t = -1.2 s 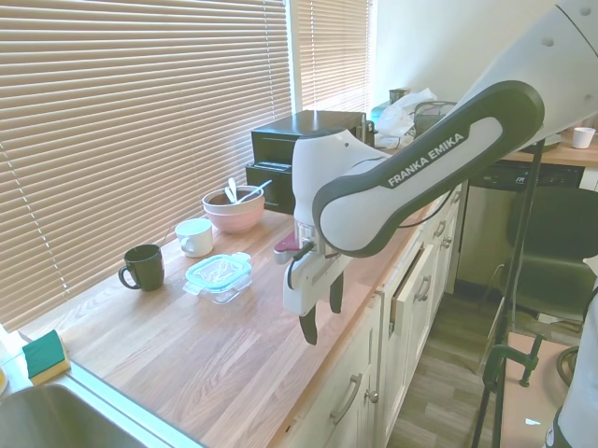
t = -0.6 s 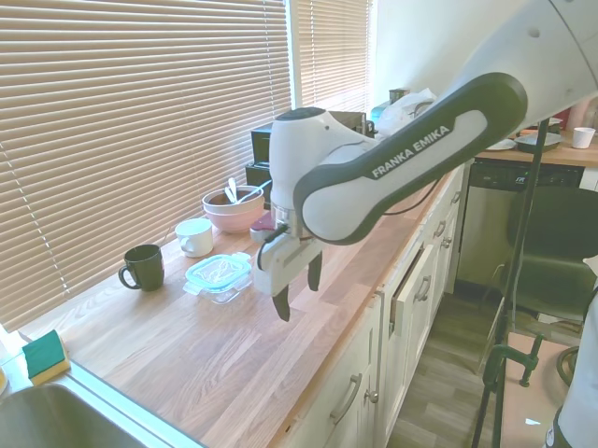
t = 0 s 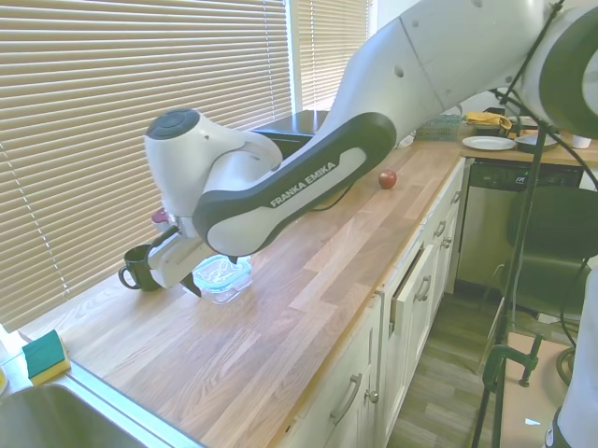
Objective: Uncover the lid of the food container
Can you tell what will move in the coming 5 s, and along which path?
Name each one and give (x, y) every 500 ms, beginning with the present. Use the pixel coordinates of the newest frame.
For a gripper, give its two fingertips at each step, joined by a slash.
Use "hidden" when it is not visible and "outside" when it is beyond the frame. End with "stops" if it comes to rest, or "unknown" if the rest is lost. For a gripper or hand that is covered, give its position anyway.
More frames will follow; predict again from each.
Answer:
clear lid with blue seal: (218, 273) (218, 273) (218, 273) (218, 273) (217, 273) (216, 273) (216, 273) (217, 269) (222, 262) (226, 255) (228, 244)
gripper: (226, 262)/(197, 289) (207, 269)/(186, 304) (192, 268)/(179, 303) (189, 264)/(180, 298) (192, 261)/(186, 295) (193, 265)/(190, 295) (193, 275)/(192, 291) (196, 281)/(196, 283) (199, 280)/(199, 280) (206, 259)/(206, 259) (211, 231)/(211, 231)

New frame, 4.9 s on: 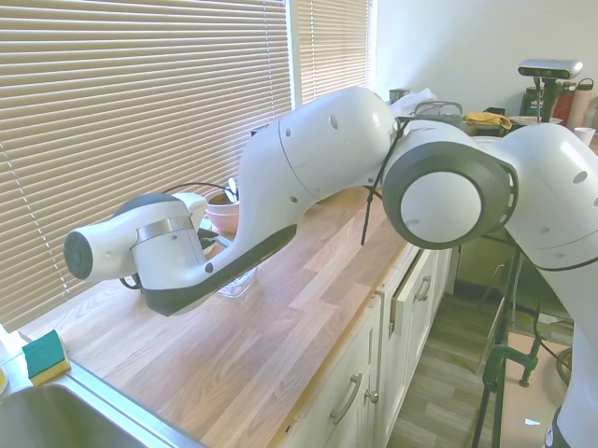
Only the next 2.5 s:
clear lid with blue seal: (227, 245) (236, 238) (237, 217) (216, 223) (185, 263) (166, 305)
gripper: (209, 235)/(209, 235) (220, 213)/(220, 213) (226, 186)/(226, 186) (202, 181)/(202, 181) (158, 239)/(158, 239) (162, 271)/(162, 271)

